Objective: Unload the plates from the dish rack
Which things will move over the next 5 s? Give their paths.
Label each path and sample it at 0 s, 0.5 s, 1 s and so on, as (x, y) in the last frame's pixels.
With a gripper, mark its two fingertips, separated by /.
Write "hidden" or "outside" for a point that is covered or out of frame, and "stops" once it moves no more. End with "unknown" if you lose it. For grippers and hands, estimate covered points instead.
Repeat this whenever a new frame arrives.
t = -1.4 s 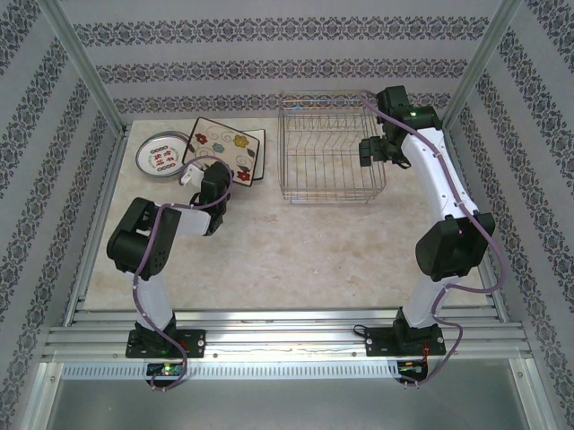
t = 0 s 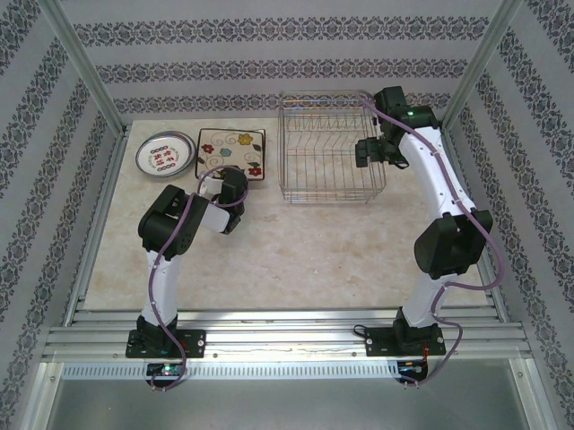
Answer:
robot's left gripper: (230, 168)/(230, 167) (230, 171)/(230, 166) (229, 171)/(229, 163) (232, 178)/(233, 165) (231, 179)/(234, 163) (231, 184)/(237, 166) (230, 180)/(237, 161) (233, 177)/(241, 158) (233, 182)/(247, 159) (233, 181)/(249, 159) (233, 169)/(250, 148)
robot's right gripper: (366, 162)/(400, 159) (364, 162)/(399, 160) (363, 163)/(397, 161) (361, 166)/(395, 164) (359, 169)/(393, 167) stops

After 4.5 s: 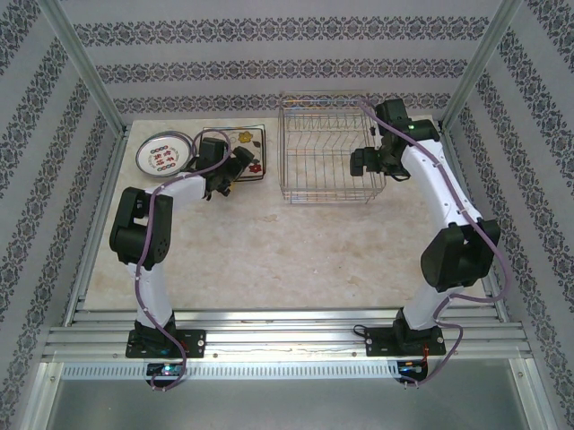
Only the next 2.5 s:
robot's left gripper: (233, 181)/(249, 159) (233, 169)/(250, 148) (204, 144)/(234, 135) (166, 204)/(200, 207) (154, 215)/(185, 211) (165, 207)/(195, 205)
robot's right gripper: (359, 171)/(393, 171) (359, 170)/(392, 170) (362, 167)/(397, 167) (376, 194)/(410, 194) (376, 199)/(407, 201) (373, 195)/(404, 196)

